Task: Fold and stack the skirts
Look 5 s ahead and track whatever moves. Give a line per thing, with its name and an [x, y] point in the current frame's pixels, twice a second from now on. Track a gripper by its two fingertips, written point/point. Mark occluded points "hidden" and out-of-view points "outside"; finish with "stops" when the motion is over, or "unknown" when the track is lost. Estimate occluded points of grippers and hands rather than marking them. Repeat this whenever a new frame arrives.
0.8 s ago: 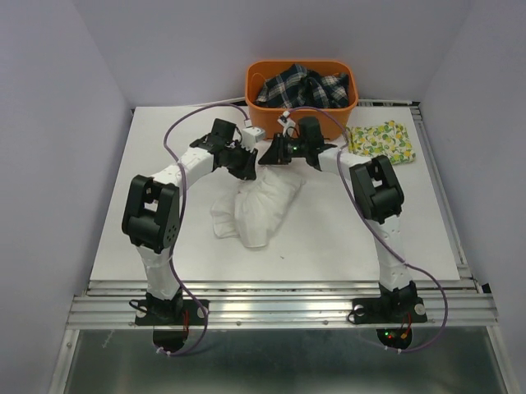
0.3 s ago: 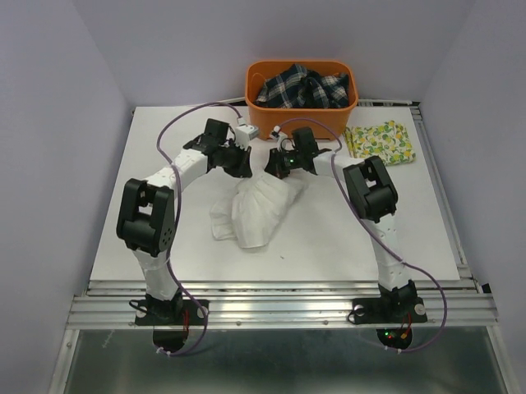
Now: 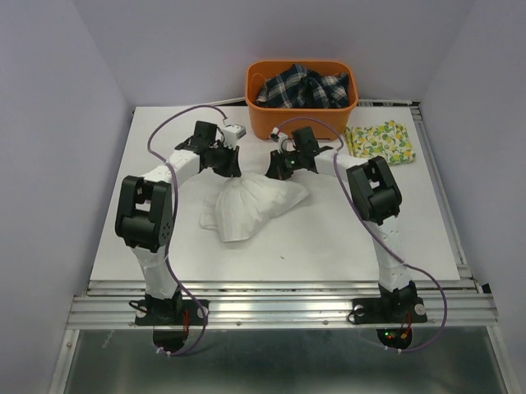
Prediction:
white skirt: [249, 204] [250, 203] [251, 202] [249, 206] [260, 203] [262, 202] [262, 202] [268, 200] [292, 196] [332, 183] [358, 154]
robot's left gripper: [241, 174]/[241, 174] [242, 185]/[242, 185] [243, 186]/[243, 186] [245, 186]/[245, 186] [246, 189]/[246, 189] [248, 190]/[248, 190] [249, 190]/[249, 190] [256, 189]/[256, 189] [256, 190]/[261, 192] [249, 178]/[256, 182] [248, 180]/[255, 184]
robot's right gripper: [266, 182]/[266, 182] [275, 171]/[283, 168] [266, 153]/[273, 155] [258, 202]/[264, 208] [276, 186]/[286, 192] [286, 200]/[303, 210] [273, 187]/[285, 198] [271, 182]/[281, 187] [283, 190]/[285, 190] [341, 170]/[342, 171] [372, 127]/[374, 129]

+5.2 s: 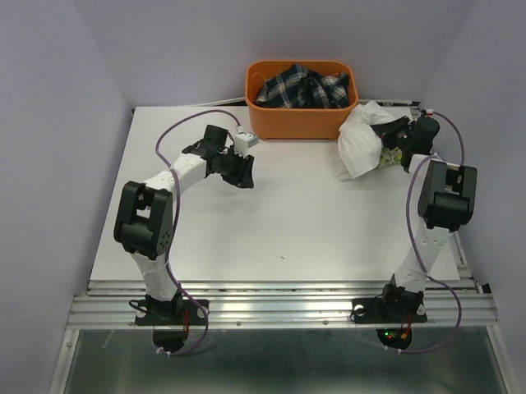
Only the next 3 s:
white skirt: [363, 140] [371, 143] [371, 146] [372, 148] stops
robot's left gripper: [246, 181]/[253, 186] [242, 181]/[250, 185] [243, 178]/[250, 182] [243, 175]/[251, 179] [241, 175]/[250, 180] [217, 156]/[237, 166] [206, 164]/[228, 175]
robot's right gripper: [372, 126]/[373, 128] [391, 130]/[391, 132] [391, 139]/[391, 150] [396, 134]/[400, 155] [398, 132]/[407, 154] [394, 127]/[413, 138] [332, 182]/[351, 177]

